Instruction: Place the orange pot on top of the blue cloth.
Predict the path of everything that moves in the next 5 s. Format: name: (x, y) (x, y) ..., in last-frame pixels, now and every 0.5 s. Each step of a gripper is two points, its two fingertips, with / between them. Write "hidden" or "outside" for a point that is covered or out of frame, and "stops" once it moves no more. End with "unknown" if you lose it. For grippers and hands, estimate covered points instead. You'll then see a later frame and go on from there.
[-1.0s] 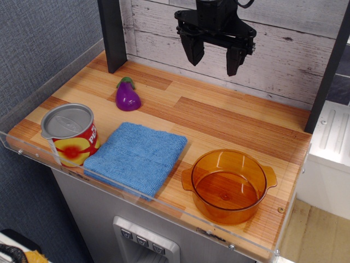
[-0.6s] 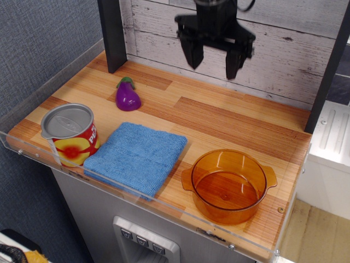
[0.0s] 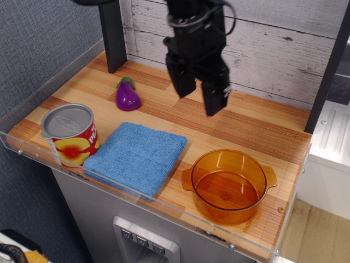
orange transparent pot: (228, 186) (228, 186) (228, 186) (225, 184) (218, 175) (185, 138) (145, 118) (132, 126) (122, 133) (122, 138) (122, 141)
black robot gripper: (184, 97)/(212, 116) (185, 131)/(206, 157) (195, 147)/(212, 179) (198, 162)/(204, 171) (192, 156)/(196, 160) (156, 123)/(160, 127) (117, 106)/(121, 110) (106, 113)/(110, 117) (99, 118)/(103, 122) (96, 115)/(107, 127) (92, 107)/(112, 128)

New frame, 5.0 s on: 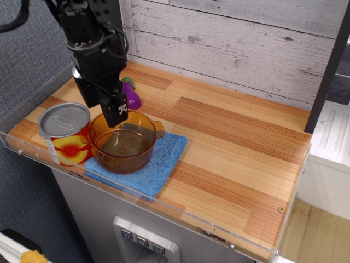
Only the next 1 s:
black robot gripper: (92, 107)/(112, 128) (94, 79)/(122, 97) (96, 51)/(131, 66)

